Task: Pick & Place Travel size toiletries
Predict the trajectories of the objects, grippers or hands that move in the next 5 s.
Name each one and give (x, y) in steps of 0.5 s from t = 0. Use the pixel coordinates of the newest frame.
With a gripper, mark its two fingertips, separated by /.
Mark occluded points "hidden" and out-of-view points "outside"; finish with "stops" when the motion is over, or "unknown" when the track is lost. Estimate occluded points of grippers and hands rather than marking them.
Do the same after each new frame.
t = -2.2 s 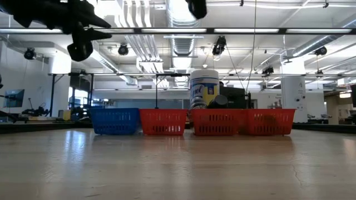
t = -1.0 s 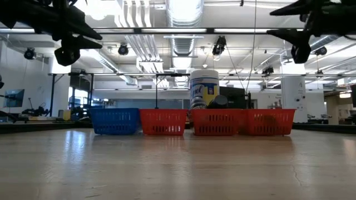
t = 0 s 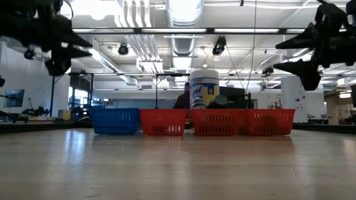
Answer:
robot's left gripper: (94, 63)/(94, 56) (93, 69)/(92, 61) (96, 68)/(97, 62) (70, 76)/(74, 72) (59, 77)/(64, 73) (59, 77)/(64, 73) (38, 60)/(45, 60) (52, 78)/(58, 79) stops
robot's right gripper: (275, 49)/(273, 67) (270, 55)/(274, 71) (284, 65)/(297, 79) (300, 68)/(316, 81) (312, 69)/(329, 80) (314, 71)/(328, 80) (315, 72)/(327, 80) (314, 72)/(328, 80) (313, 71)/(329, 81) (312, 70)/(331, 82) (314, 69)/(335, 80)

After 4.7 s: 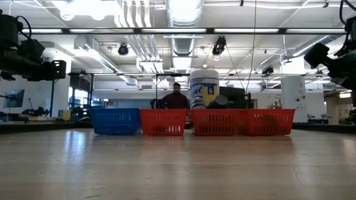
robot's right gripper: (312, 69)/(331, 81) (317, 68)/(339, 75) (299, 58)/(320, 54) (295, 75)/(311, 73) (293, 72)/(310, 76) stops

